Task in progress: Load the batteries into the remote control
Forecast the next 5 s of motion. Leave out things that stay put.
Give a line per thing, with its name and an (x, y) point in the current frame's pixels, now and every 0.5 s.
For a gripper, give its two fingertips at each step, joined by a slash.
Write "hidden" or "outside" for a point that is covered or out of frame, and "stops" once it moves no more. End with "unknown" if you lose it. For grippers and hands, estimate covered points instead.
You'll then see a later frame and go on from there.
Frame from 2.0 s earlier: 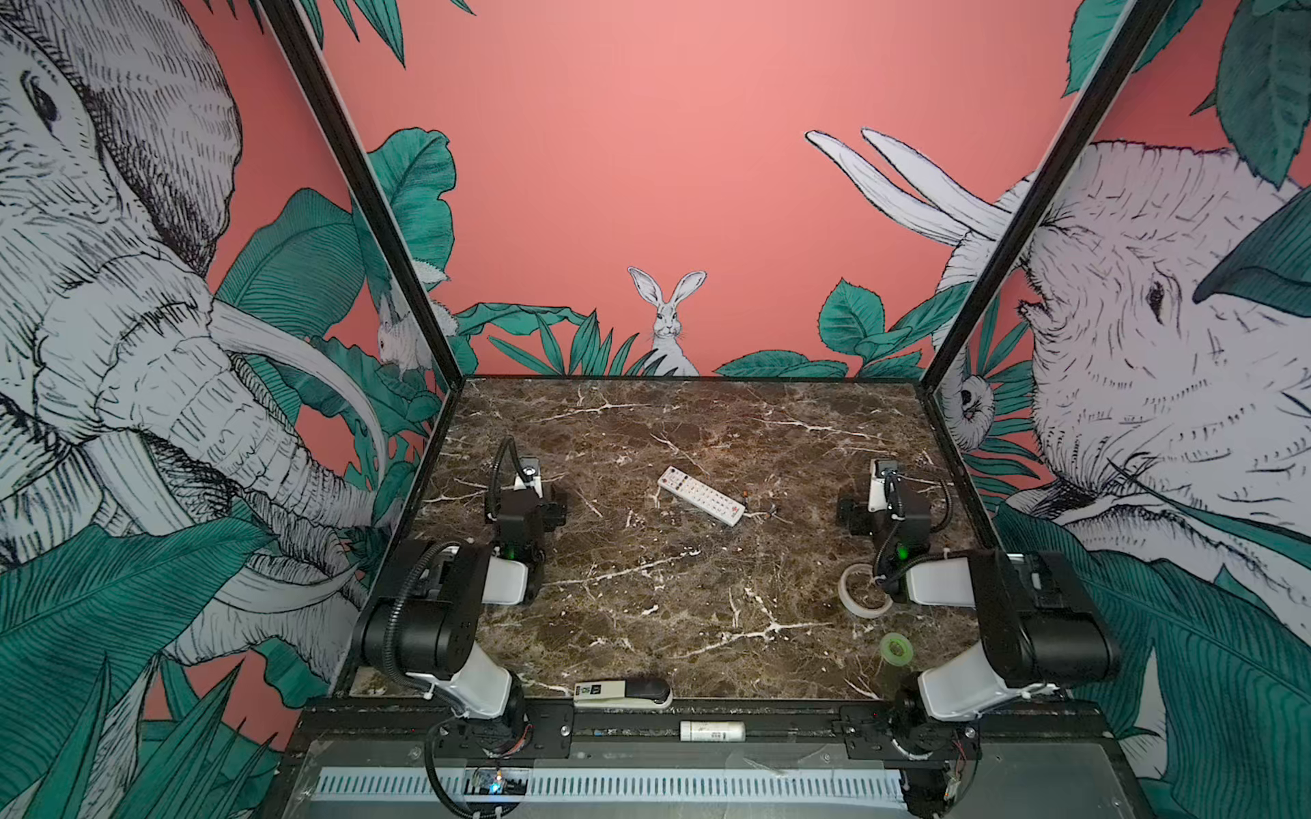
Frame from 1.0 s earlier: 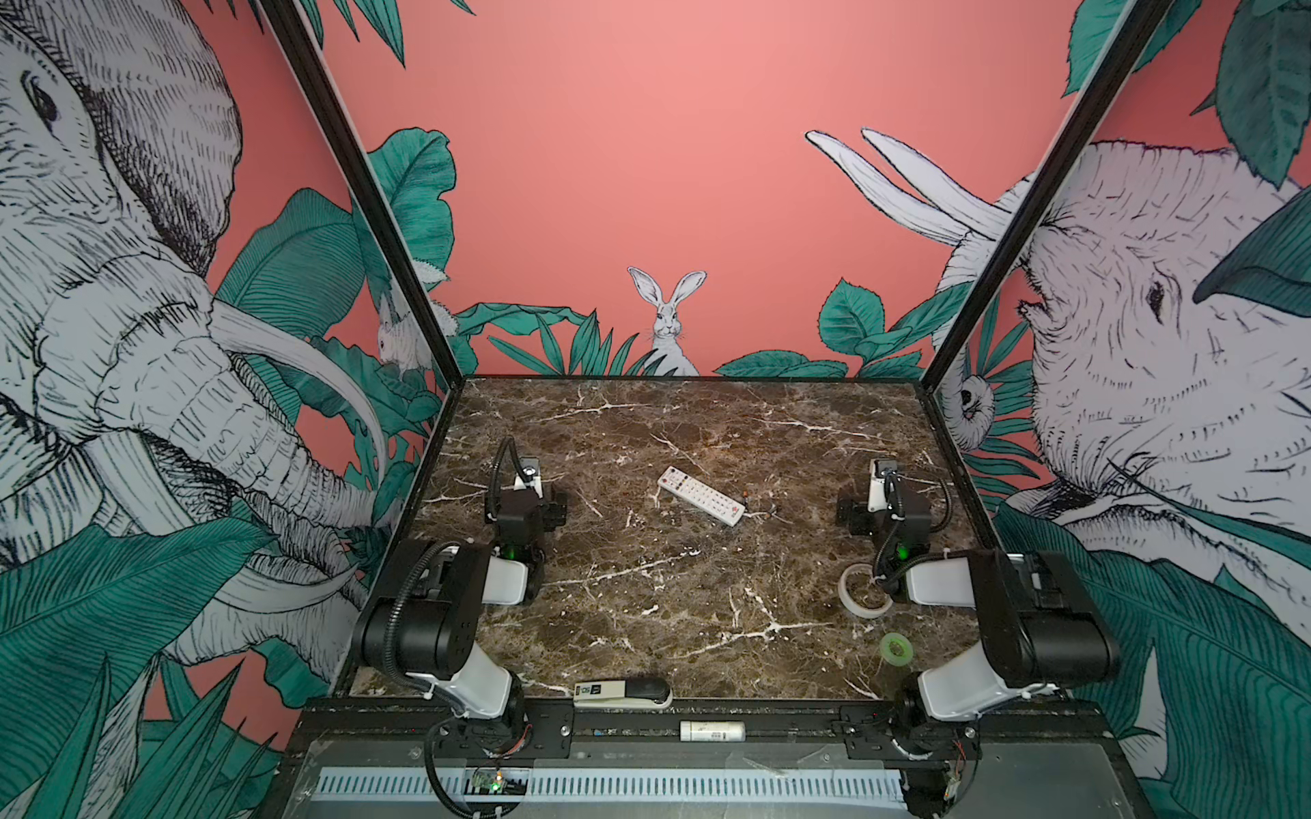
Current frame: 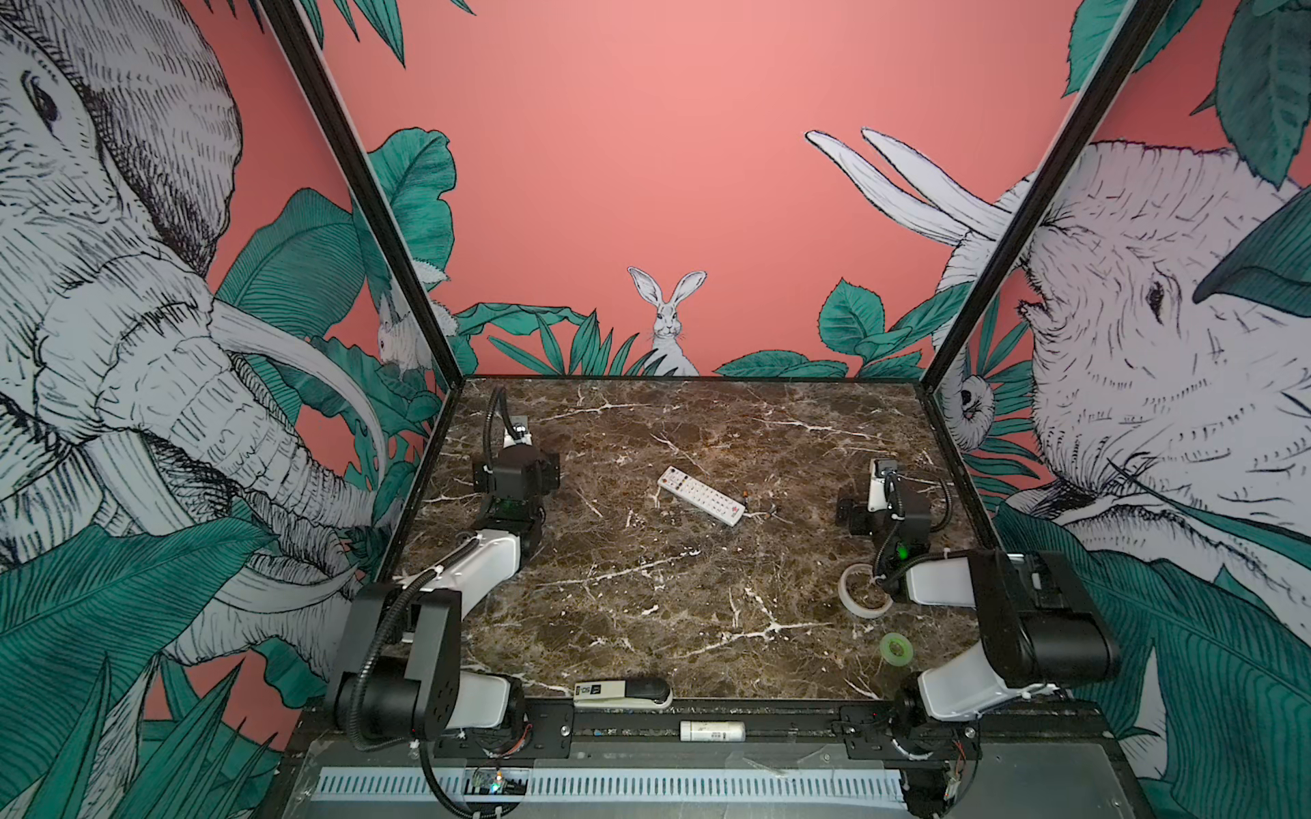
white remote control: (701, 495) (701, 495) (701, 495) (701, 495) (701, 495) (690, 502) (679, 471) (678, 454) (679, 458) (678, 466) (664, 481)
robot's left gripper: (487, 449)/(539, 443) (499, 456)/(553, 445) (540, 479)/(592, 474) (548, 490)/(599, 491) (564, 487)/(611, 491) (589, 492)/(627, 495) (625, 473)/(649, 491) (645, 453)/(660, 481) (662, 430)/(672, 457) (670, 428)/(674, 440) (664, 432)/(672, 442)
robot's right gripper: (840, 490)/(890, 490) (765, 472)/(805, 448) (701, 512)/(728, 479) (705, 517)/(729, 488) (708, 523)/(724, 504) (700, 529)/(714, 517) (679, 495)/(689, 488) (689, 487)/(687, 483) (691, 491)/(686, 487) (690, 505)/(685, 499) (687, 507)/(681, 499)

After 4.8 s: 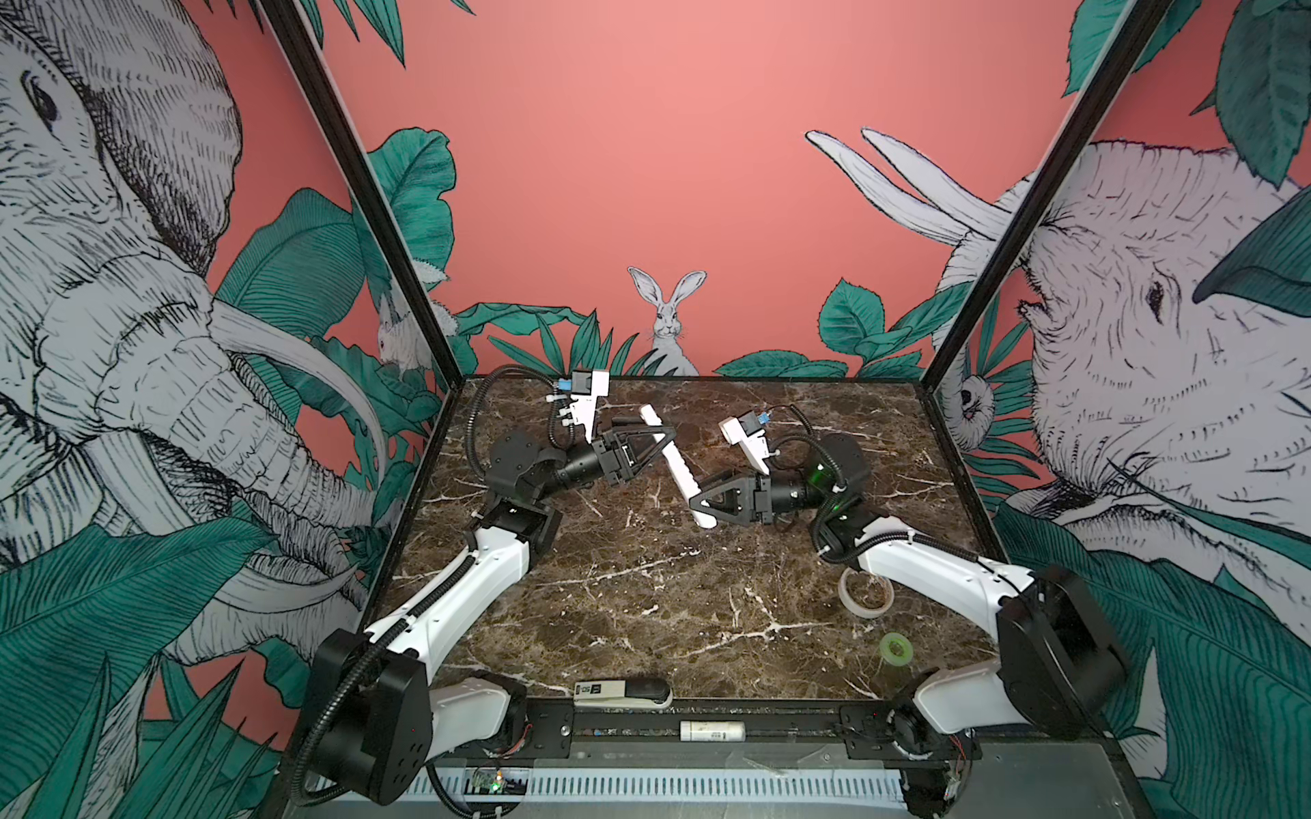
white remote control: (678, 467) (647, 498) (630, 539) (629, 566) (631, 569) hidden (633, 545) (634, 537) (641, 527) (643, 518) (642, 513)
white battery cover: hidden (643, 541) (643, 565) (646, 587) hidden hidden hidden (647, 551) (652, 549) (657, 542) (660, 537)
robot's left gripper: (668, 427)/(673, 439) (640, 441)/(657, 445) (603, 519)/(623, 507) (599, 537)/(615, 519) (600, 542)/(616, 523) (594, 538)/(610, 519) (599, 529)/(617, 509) (619, 501)/(645, 481) (640, 486)/(654, 480) (642, 490)/(653, 487) (648, 499)/(653, 497)
robot's right gripper: (689, 504)/(683, 497) (682, 516)/(690, 506) (687, 548)/(715, 527) (664, 595)/(693, 565) (635, 604)/(663, 568) (630, 590)/(650, 562) (637, 581)/(653, 561) (644, 574)/(661, 556) (643, 565)/(660, 550) (649, 565)/(665, 550) (658, 559)/(673, 542)

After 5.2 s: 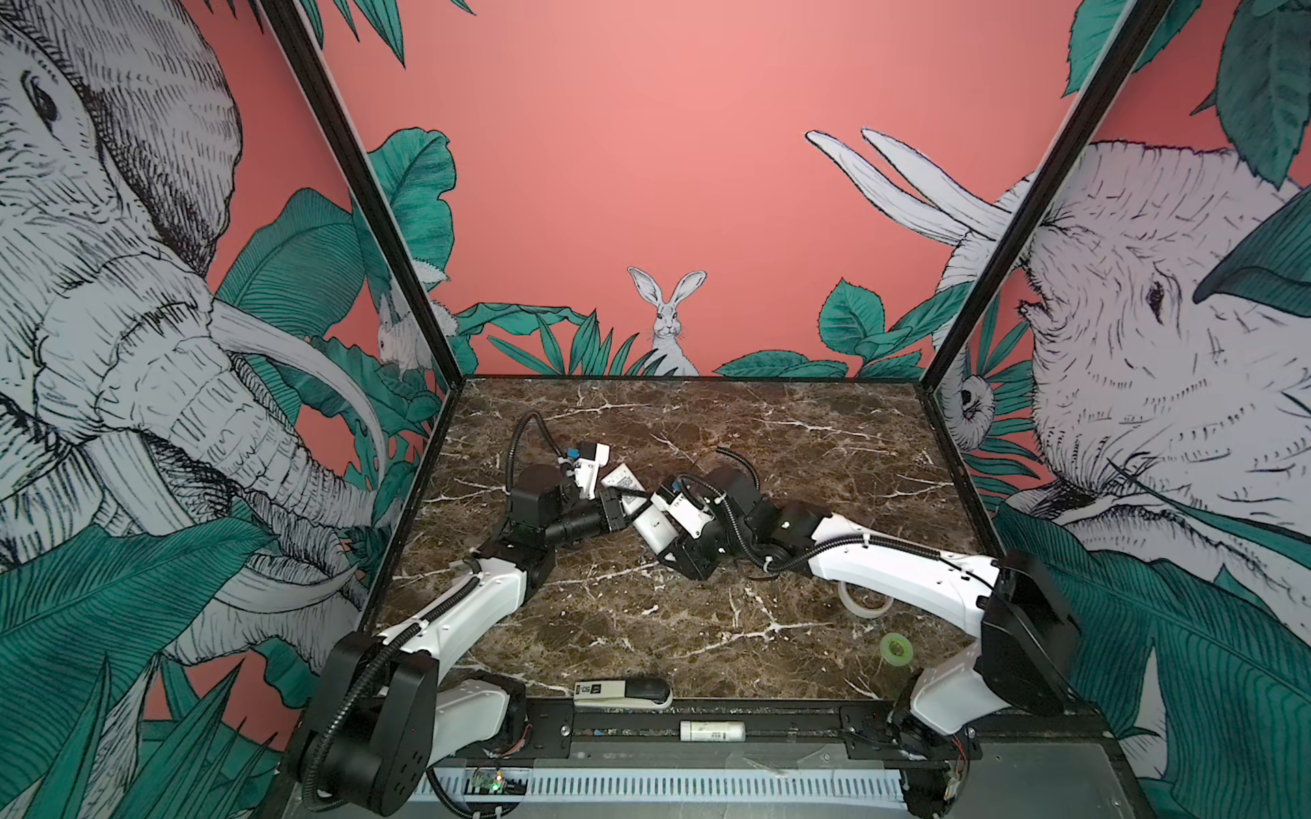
white remote control: (643, 514) (625, 520) (607, 526) (592, 524) (587, 527) (581, 535) (583, 538) (587, 540) stops
white battery cover: (662, 536) (649, 545) (634, 545) (618, 543) (614, 546) (608, 555) (607, 560) (608, 565) stops
robot's left gripper: (649, 497)/(653, 497) (626, 501)/(630, 499) (602, 504)/(607, 503) (589, 504)/(595, 503) (587, 506)/(593, 504) (579, 512)/(585, 510) (587, 524)/(594, 523) (593, 521)/(600, 521) stops
robot's right gripper: (660, 558)/(675, 540) (665, 540)/(699, 516) (639, 530)/(675, 533) (610, 525)/(641, 531) (601, 525)/(630, 533) (594, 534)/(628, 535) (600, 550)/(639, 542) (605, 548)/(645, 539) (611, 550)/(651, 540) stops

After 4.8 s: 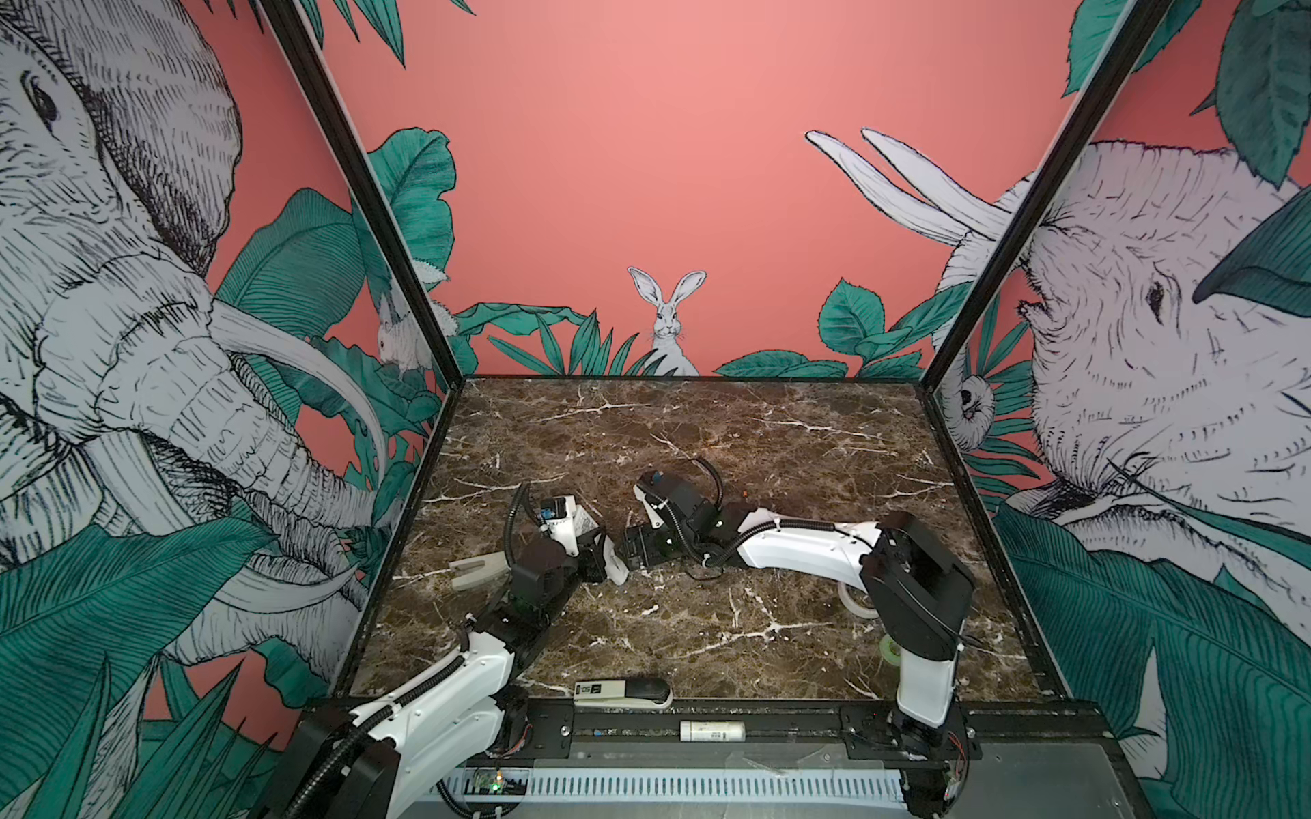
white remote control: (596, 543) (600, 538) (603, 534) (614, 532) (629, 532) (644, 532) stops
white battery cover: (615, 569) (617, 564) (620, 558) hidden hidden hidden hidden hidden (688, 575) stops
robot's left gripper: (597, 523)/(604, 523) (597, 520)/(605, 520) (603, 511)/(610, 511) (609, 507)/(616, 508) (632, 503)/(640, 506) (648, 512)/(656, 517) (648, 511)/(656, 516) (646, 510)/(655, 515) (643, 516)/(652, 520) (657, 521)/(665, 526) (656, 520)/(663, 526)
robot's right gripper: (618, 550)/(657, 539) (618, 547)/(656, 533) (624, 549)/(662, 531) (639, 549)/(673, 528) (641, 556)/(670, 528) (644, 563)/(671, 534) (646, 560)/(668, 536) (646, 554)/(662, 536) (671, 552)/(683, 543) (711, 529)/(727, 526) (745, 514)/(760, 512)

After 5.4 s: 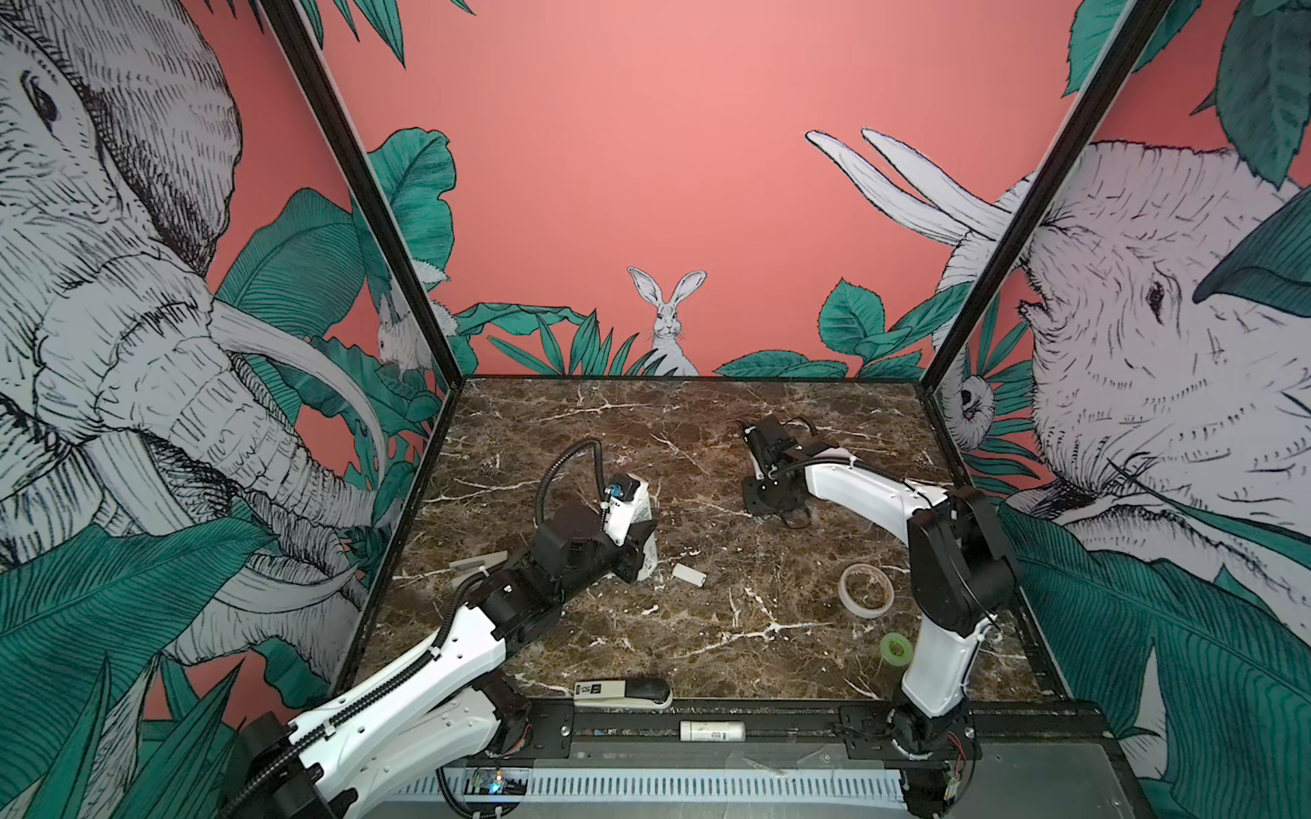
robot's right gripper: (752, 506)/(767, 505) (758, 501)/(772, 500) (766, 507)/(782, 507) (765, 515)/(780, 515) (766, 517)/(780, 518) (770, 518)/(779, 518) (772, 528)/(777, 527) (749, 578)/(753, 576) (742, 589)/(752, 583) (747, 587)/(751, 585) (735, 582)/(738, 579)

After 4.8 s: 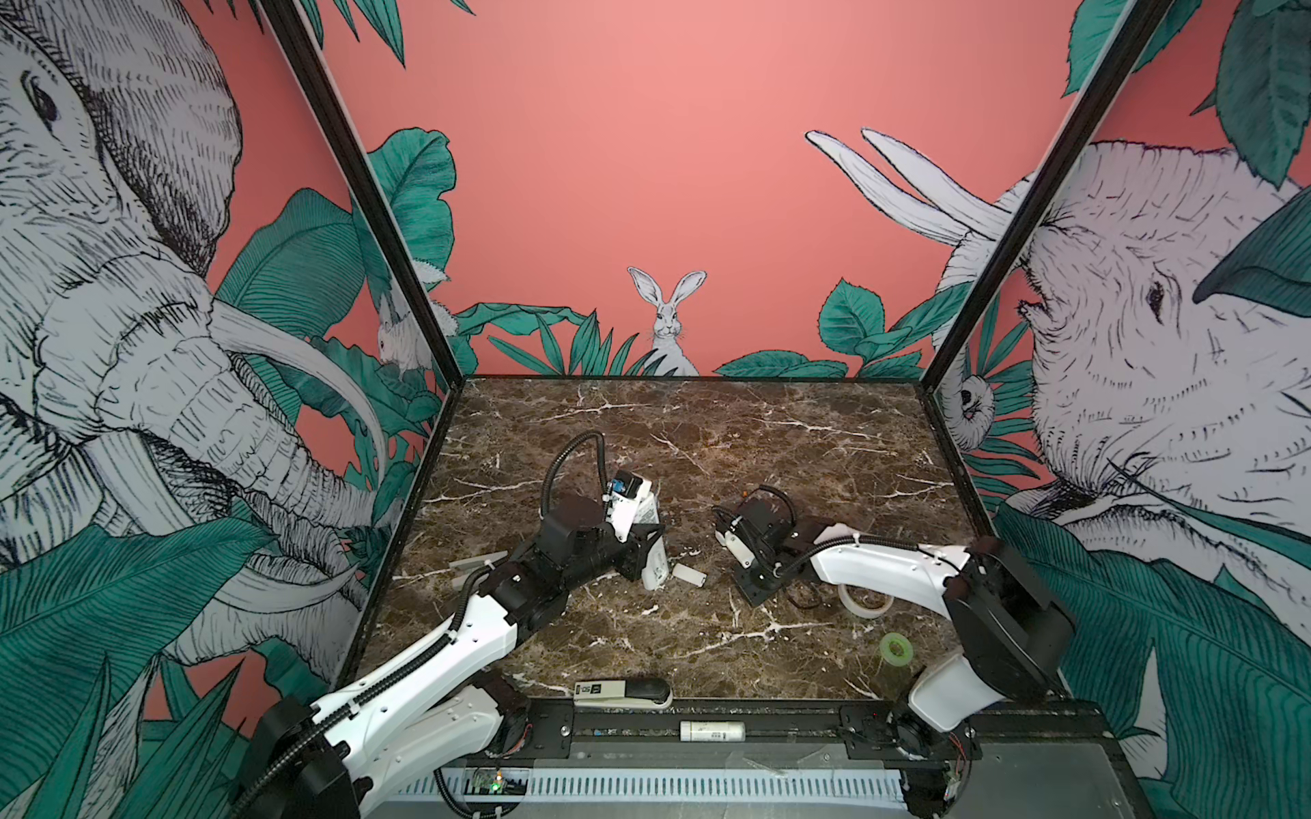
white remote control: (649, 536) (629, 555) (619, 543) (622, 541) (625, 538) stops
robot's left gripper: (656, 520)/(664, 524) (634, 533)/(640, 534) (624, 522)/(628, 522) (631, 519)/(634, 519) (631, 518)/(634, 518) (630, 518)/(633, 518) (627, 516)/(629, 515) stops
robot's right gripper: (744, 587)/(748, 584) (707, 587)/(710, 584) (672, 585)/(675, 580) (664, 576)/(667, 572) (666, 577)/(670, 571) (663, 573)/(670, 565) (659, 572)/(664, 566) (652, 557)/(656, 553) stops

